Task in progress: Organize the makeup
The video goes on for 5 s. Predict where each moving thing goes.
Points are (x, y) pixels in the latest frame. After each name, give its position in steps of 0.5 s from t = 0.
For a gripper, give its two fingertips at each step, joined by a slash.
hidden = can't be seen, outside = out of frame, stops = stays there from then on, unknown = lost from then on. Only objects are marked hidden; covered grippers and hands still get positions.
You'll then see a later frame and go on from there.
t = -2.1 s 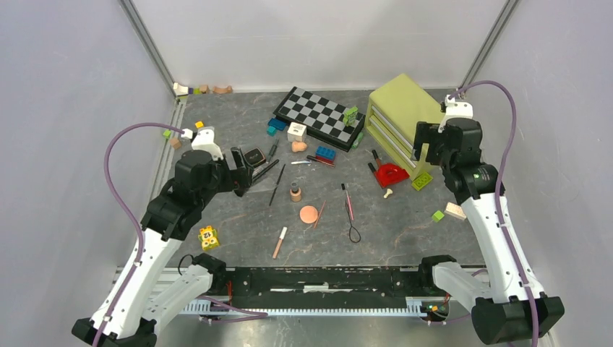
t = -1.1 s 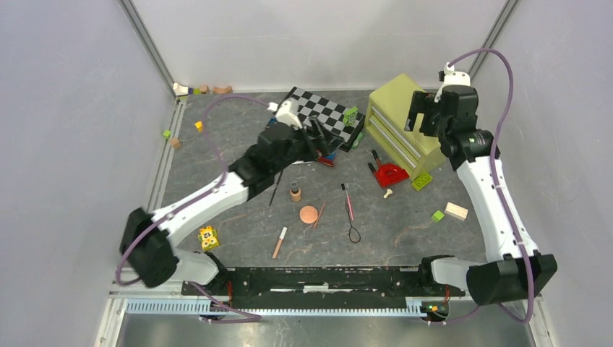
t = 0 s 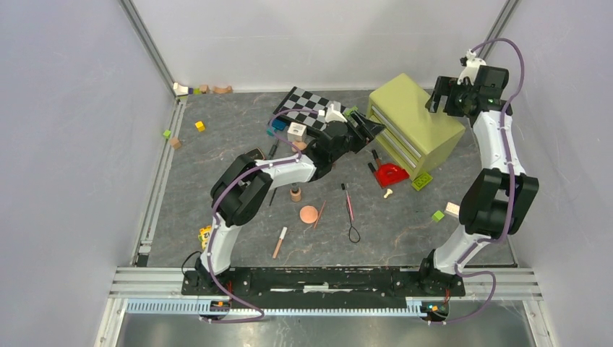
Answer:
yellow-green drawer box: (414, 126) (414, 126) (412, 127) (409, 128) (409, 128) (410, 128) (410, 127) (410, 127) (402, 129) stops
red toy dustpan: (389, 174) (389, 174) (385, 176) (380, 177) (380, 177) (379, 177) (378, 178) (376, 180) (370, 183) stops
lip gloss tube with black cap: (376, 158) (376, 158) (373, 160) (369, 163) (367, 162) (366, 161) (365, 161) (364, 161) (358, 163) stops
robot's left gripper: (373, 136)/(385, 126) (377, 136)/(388, 128) (376, 141)/(385, 134) (377, 144)/(383, 138) (383, 136)/(388, 130) (386, 134)/(390, 129) (389, 131)/(391, 127) (391, 129)/(391, 127) (378, 132)/(378, 130) (373, 133)/(373, 133) (373, 133)/(373, 132)
robot's right gripper: (428, 105)/(453, 107) (428, 110)/(449, 113) (431, 116)/(447, 119) (430, 119)/(445, 122) (429, 119)/(444, 122) (429, 119)/(444, 122) (430, 119)/(444, 122) (430, 119)/(444, 122) (420, 121)/(434, 124) (425, 121)/(442, 124) (394, 115)/(411, 112)

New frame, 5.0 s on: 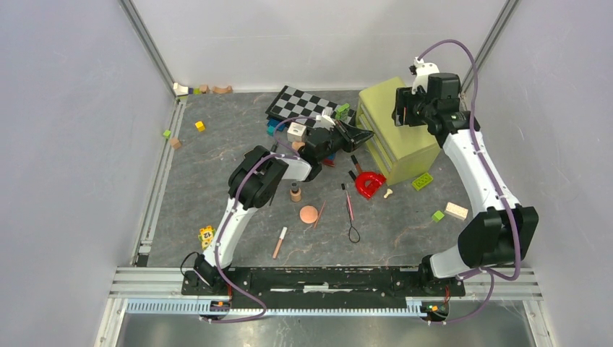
robot's left gripper: (373, 133)/(373, 133) (374, 131)/(376, 128) (374, 131)/(376, 127) (376, 137)/(378, 133) (377, 136)/(378, 133) (380, 135)/(381, 132) (380, 132)/(381, 130) (371, 133)/(371, 132) (362, 137)/(362, 136) stops
robot's right gripper: (394, 115)/(412, 112) (406, 111)/(427, 109) (414, 114)/(432, 115) (411, 115)/(426, 115) (411, 115)/(426, 115) (411, 115)/(426, 115) (412, 114)/(426, 115) (413, 114)/(428, 115) (419, 113)/(438, 115) (403, 99)/(422, 96) (363, 127)/(377, 121)

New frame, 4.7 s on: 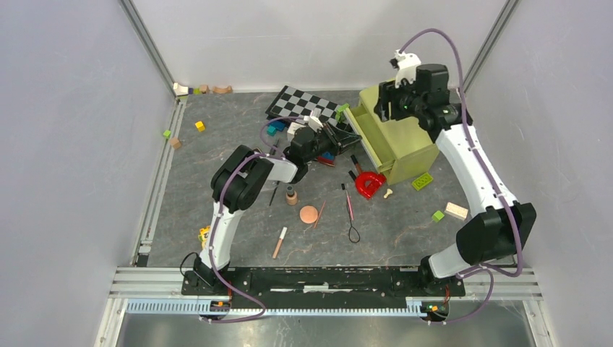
yellow-green drawer box: (396, 130) (396, 130) (396, 130) (396, 130) (402, 128) (408, 126) (415, 124) stops
robot's left gripper: (360, 139)/(361, 138) (360, 139)/(361, 138) (360, 139)/(361, 138) (360, 140)/(361, 139) (359, 146)/(359, 146) (356, 150)/(356, 150) (352, 138)/(354, 137) (336, 142)/(341, 142) (319, 153)/(325, 152) (290, 156)/(299, 156) (259, 170)/(273, 169)
robot's right gripper: (377, 108)/(393, 103) (358, 133)/(370, 128) (370, 137)/(380, 134) (370, 136)/(381, 134) (392, 136)/(403, 135) (397, 134)/(409, 132) (400, 143)/(410, 141) (392, 146)/(399, 145) (383, 147)/(390, 145) (391, 130)/(401, 128) (364, 137)/(374, 132)

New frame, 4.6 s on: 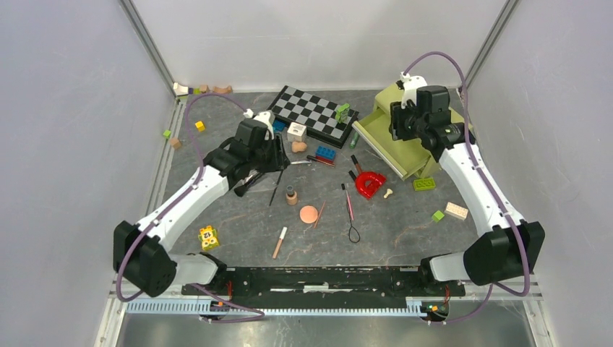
beige foundation bottle: (291, 196) (291, 196) (291, 196) (291, 196) (291, 196) (291, 196) (298, 196) (314, 198) (324, 202) stops
robot's left gripper: (277, 163)/(289, 162) (255, 175)/(269, 174) (266, 188)/(286, 188) (273, 189)/(297, 189) (282, 191)/(299, 192) (287, 194)/(297, 195) (291, 194)/(301, 195) (311, 195)/(320, 196) (323, 198)/(330, 199) (327, 200)/(334, 202) (327, 201)/(335, 202)
robot's right gripper: (390, 129)/(400, 126) (350, 143)/(359, 138) (333, 169)/(343, 163) (342, 172)/(354, 165) (343, 176)/(355, 169) (343, 177)/(356, 169) (345, 181)/(358, 173) (339, 209)/(353, 192) (326, 217)/(335, 197) (322, 218)/(330, 201) (322, 211)/(327, 201)

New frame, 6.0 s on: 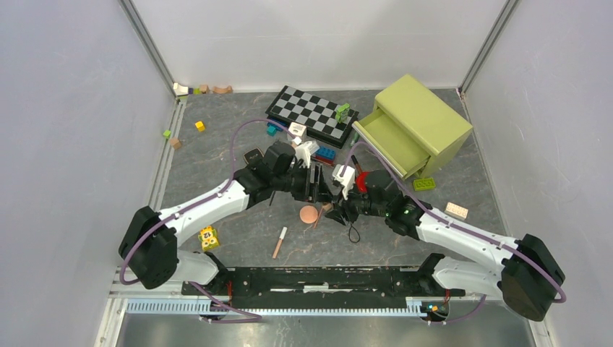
beige foundation bottle: (326, 204) (331, 189) hidden hidden hidden hidden hidden hidden (395, 155) stops
robot's left gripper: (322, 198)/(334, 200) (292, 171)/(305, 169) (276, 180)/(293, 179) (272, 181)/(289, 181) (272, 181)/(289, 180) (272, 182)/(289, 181) (273, 183)/(290, 182) (273, 183)/(290, 182) (273, 183)/(290, 182) (271, 182)/(288, 181) (267, 182)/(285, 181)
robot's right gripper: (325, 214)/(329, 205) (332, 194)/(338, 185) (368, 144)/(377, 137) (388, 147)/(397, 141) (392, 149)/(401, 143) (400, 154)/(409, 148) (401, 158)/(410, 152) (401, 159)/(412, 152) (399, 156)/(412, 149) (402, 143)/(418, 139) (412, 156)/(432, 156)

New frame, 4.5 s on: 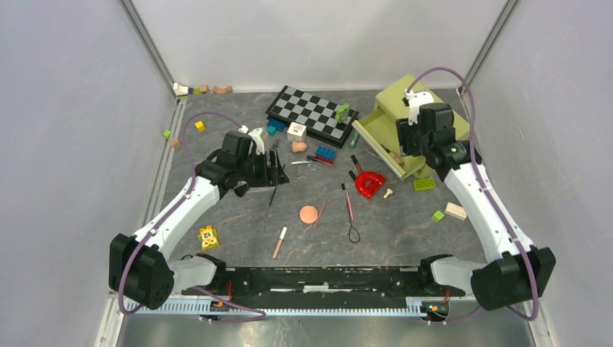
robot's right gripper: (402, 143)/(419, 139) (413, 157)/(433, 157) (417, 164)/(438, 166) (398, 167)/(416, 166) (358, 173)/(370, 167) (339, 162)/(346, 158) (350, 157)/(356, 154) (353, 158)/(359, 156) (353, 163)/(358, 160) (352, 162)/(354, 161) (340, 152)/(342, 151)

